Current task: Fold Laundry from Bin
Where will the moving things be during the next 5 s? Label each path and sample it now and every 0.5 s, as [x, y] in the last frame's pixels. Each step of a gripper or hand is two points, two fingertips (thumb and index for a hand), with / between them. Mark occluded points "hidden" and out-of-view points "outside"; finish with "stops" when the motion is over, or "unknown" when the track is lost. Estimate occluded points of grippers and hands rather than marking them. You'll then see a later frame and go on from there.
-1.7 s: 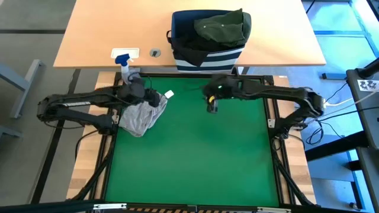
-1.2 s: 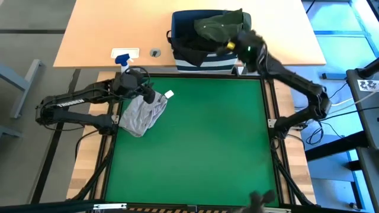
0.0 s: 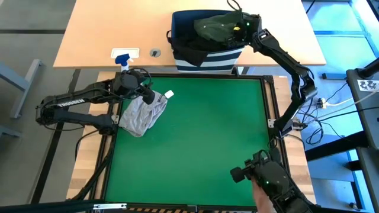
dark green button-up shirt: [224, 28] [223, 27] [224, 24] [229, 23] [235, 22] [239, 23] [232, 35] [219, 58] [210, 78] [202, 90] [190, 113]
human hand: [252, 177]/[261, 175] [255, 175]/[265, 173] [258, 185]/[267, 183] outside outside outside outside outside outside outside outside
robot's left gripper: [148, 78]/[153, 83] [148, 78]/[153, 83] [147, 78]/[153, 83] [148, 78]/[153, 83] [147, 77]/[153, 82] [150, 79]/[155, 84] [157, 87]/[161, 93] [163, 96]/[166, 102] [168, 114]/[171, 120] [167, 120]/[170, 125] [160, 138]/[161, 145]
robot's right gripper: [236, 30]/[236, 30] [236, 13]/[236, 13] [234, 4]/[234, 3] outside outside outside [244, 16]/[244, 15] [216, 70]/[216, 70] [196, 115]/[196, 115] [184, 152]/[184, 152] [171, 163]/[171, 163]

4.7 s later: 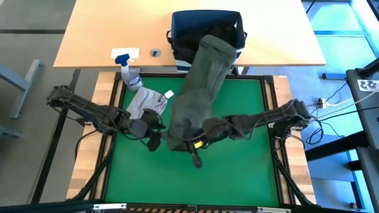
dark green button-up shirt: [198, 95] [185, 125] [179, 137] [179, 137] [179, 137] [180, 137] [184, 134] [193, 122] [197, 117] stops
robot's left gripper: [166, 129]/[168, 135] [157, 138]/[159, 145] [163, 147]/[165, 154] [177, 145]/[181, 149] [186, 112]/[189, 118] [189, 114]/[189, 117] [197, 94]/[197, 95] [201, 91]/[201, 91] [199, 91]/[199, 92] [198, 92]/[198, 92] [199, 94]/[199, 95]
robot's right gripper: [172, 152]/[171, 152] [175, 152]/[176, 150] [203, 136]/[205, 127] [218, 138]/[219, 130] [214, 137]/[216, 130] [213, 133]/[215, 126] [215, 118]/[218, 111] [217, 105]/[221, 98] [215, 91]/[220, 83] [208, 100]/[212, 92] [207, 102]/[213, 92]

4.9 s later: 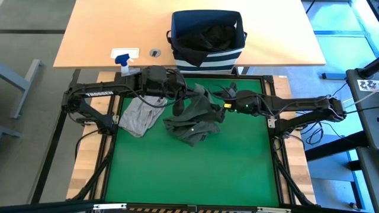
dark green button-up shirt: [195, 117] [195, 119] [194, 119] [194, 119] [198, 119] [212, 136] [207, 132] [194, 119] [194, 138] [192, 157] [193, 151]
robot's left gripper: [198, 93]/[198, 94] [200, 97]/[200, 98] [200, 94]/[200, 95] [200, 95]/[200, 96] [201, 94]/[201, 95] [195, 93]/[196, 99] [193, 103]/[192, 110] [177, 77]/[179, 84] [207, 106]/[204, 112] [200, 142]/[195, 144] [188, 112]/[188, 112]
robot's right gripper: [207, 102]/[212, 93] [208, 102]/[212, 94] [212, 110]/[215, 100] [214, 108]/[217, 100] [210, 103]/[210, 103] [226, 136]/[226, 136] [209, 100]/[209, 100] [205, 99]/[205, 99] [202, 124]/[202, 124] [199, 124]/[199, 124] [208, 122]/[208, 122]

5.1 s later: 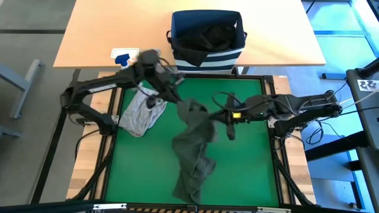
dark green button-up shirt: [194, 149] [202, 141] [199, 145] [198, 147] [198, 147] [198, 147] [195, 138] [186, 111] [176, 90] [171, 95] [170, 97]
robot's left gripper: [182, 105]/[182, 105] [180, 97]/[180, 97] [187, 95]/[186, 100] [188, 110]/[183, 117] [177, 114]/[173, 121] [184, 119]/[180, 126] [188, 99]/[188, 100] [163, 53]/[163, 54] [157, 50]/[157, 50] [160, 56]/[161, 56] [167, 60]/[167, 60]
robot's right gripper: [210, 117]/[210, 116] [215, 101]/[215, 101] [203, 117]/[204, 116] [202, 118]/[202, 117] [203, 118]/[203, 117] [204, 117]/[204, 116] [203, 113]/[203, 112] [209, 67]/[209, 66] [207, 81]/[207, 81] [194, 89]/[195, 86] [178, 93]/[182, 85]

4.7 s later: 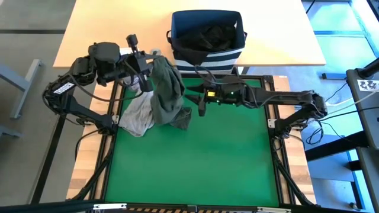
dark green button-up shirt: [169, 96] [170, 97] [179, 95] [197, 88] [210, 104] [213, 137] [205, 143] [204, 146] [203, 148] [203, 149] [205, 152]
robot's left gripper: [163, 57]/[163, 57] [167, 60]/[168, 61] [162, 52]/[163, 53] [173, 44]/[173, 44] [187, 88]/[187, 89] [168, 111]/[167, 111] [185, 87]/[186, 87] [193, 94]/[194, 98] [167, 100]/[169, 106] [178, 105]/[180, 110] [186, 107]/[187, 112]
robot's right gripper: [185, 94]/[187, 87] [178, 94]/[182, 87] [198, 88]/[198, 88] [238, 51]/[238, 51] [236, 85]/[236, 85] [270, 135]/[270, 135] [230, 106]/[230, 106] [230, 111]/[231, 111] stops

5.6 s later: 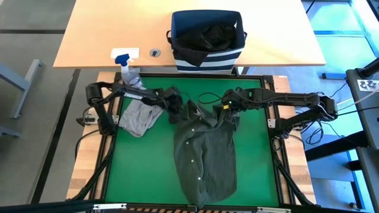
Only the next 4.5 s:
robot's left gripper: [181, 110]/[182, 115] [203, 123]/[202, 129] [190, 109]/[192, 114] [176, 113]/[178, 117] [176, 114]/[178, 118] [180, 109]/[183, 113] [182, 100]/[184, 105] [185, 112]/[186, 117] [194, 116]/[194, 123] [190, 100]/[191, 106]
robot's right gripper: [227, 107]/[227, 107] [221, 108]/[222, 108] [240, 118]/[241, 117] [205, 99]/[209, 93] [203, 106]/[206, 102] [209, 111]/[209, 111] [215, 123]/[215, 123] stops

